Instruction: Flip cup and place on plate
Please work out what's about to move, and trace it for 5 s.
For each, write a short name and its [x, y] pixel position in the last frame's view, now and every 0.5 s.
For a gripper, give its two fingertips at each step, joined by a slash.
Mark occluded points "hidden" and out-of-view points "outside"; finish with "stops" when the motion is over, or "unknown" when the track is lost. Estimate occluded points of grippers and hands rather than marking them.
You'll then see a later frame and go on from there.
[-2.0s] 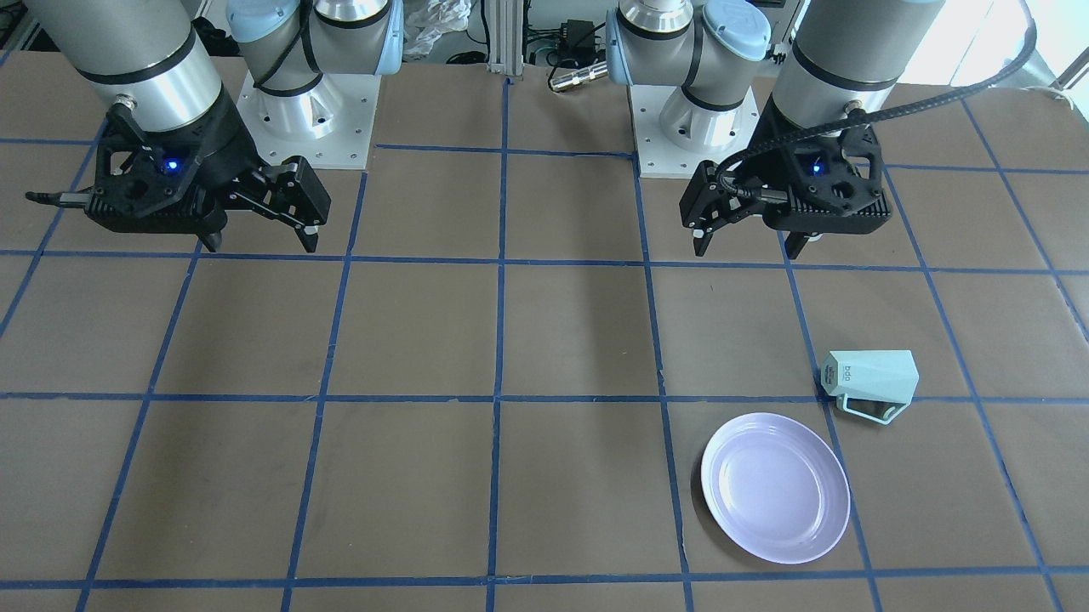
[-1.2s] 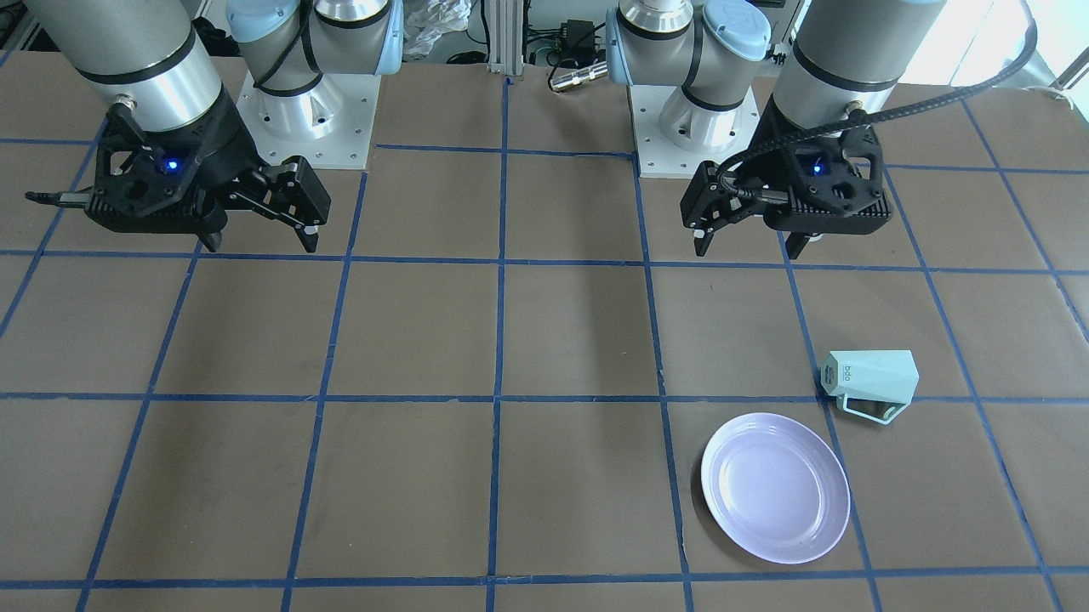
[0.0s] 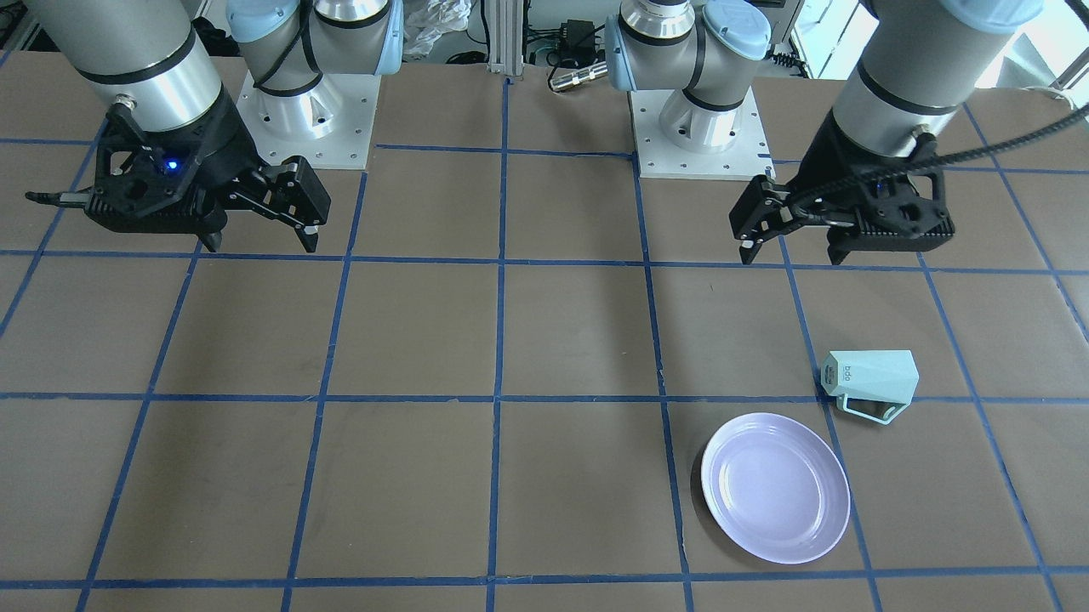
robot's left gripper: [828, 260]/[747, 260] [920, 288]/[847, 283] [965, 317]/[904, 304] [970, 334]/[925, 321] [964, 351]/[931, 336] [938, 370]/[915, 353] [910, 373]/[897, 356] [910, 366]/[904, 345] [900, 363]/[898, 341] [885, 363]/[885, 351] [882, 360]/[882, 357]

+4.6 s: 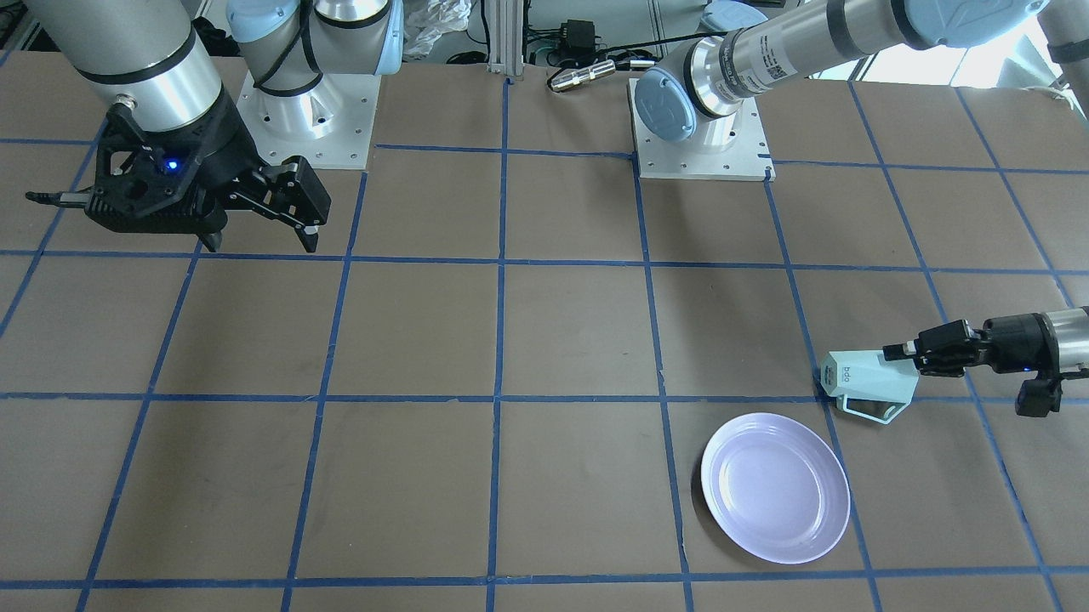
mint green faceted cup: [871, 379] [876, 375] [881, 372] [886, 358] [891, 339] [886, 341] [866, 374] [846, 408] [826, 439] [808, 466] [795, 480]
robot's left gripper: [884, 362]/[883, 353] [883, 360]/[883, 357] [888, 357]/[888, 354] [894, 342]/[893, 339] [899, 315]/[897, 312] [879, 306]/[875, 303] [853, 330]/[847, 328] [825, 373]/[818, 371] [796, 409]/[789, 407] [778, 437]/[772, 434] [772, 446]/[766, 443]

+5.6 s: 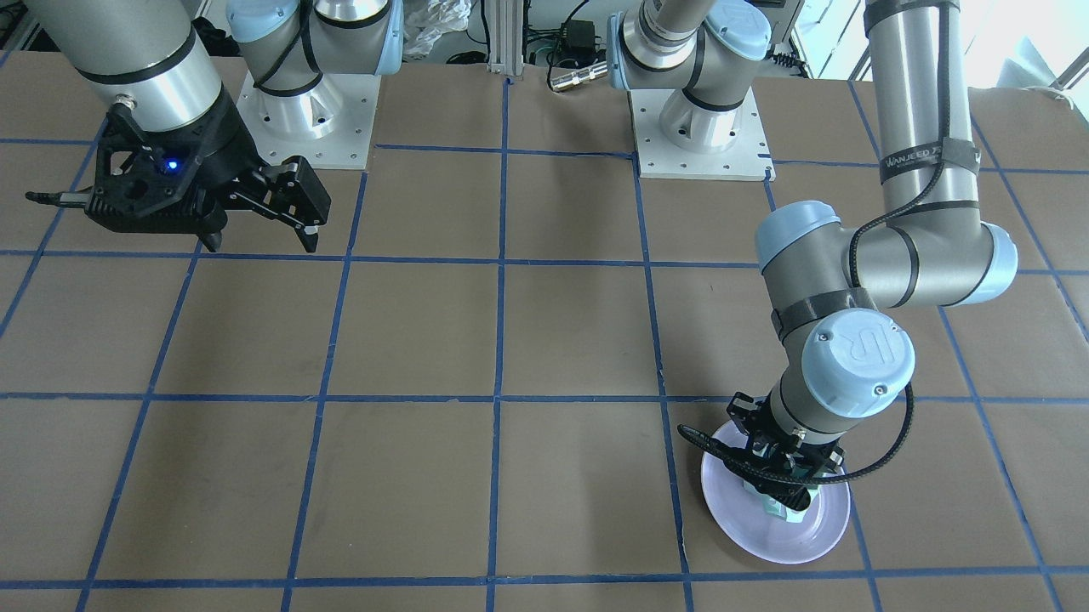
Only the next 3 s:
robot's left gripper: [771, 452]/[763, 447] [799, 463]/[743, 430] [821, 404]/[748, 368] [822, 291]/[738, 271] [818, 226]/[733, 225] [801, 214]/[719, 217] [798, 205]/[716, 208]

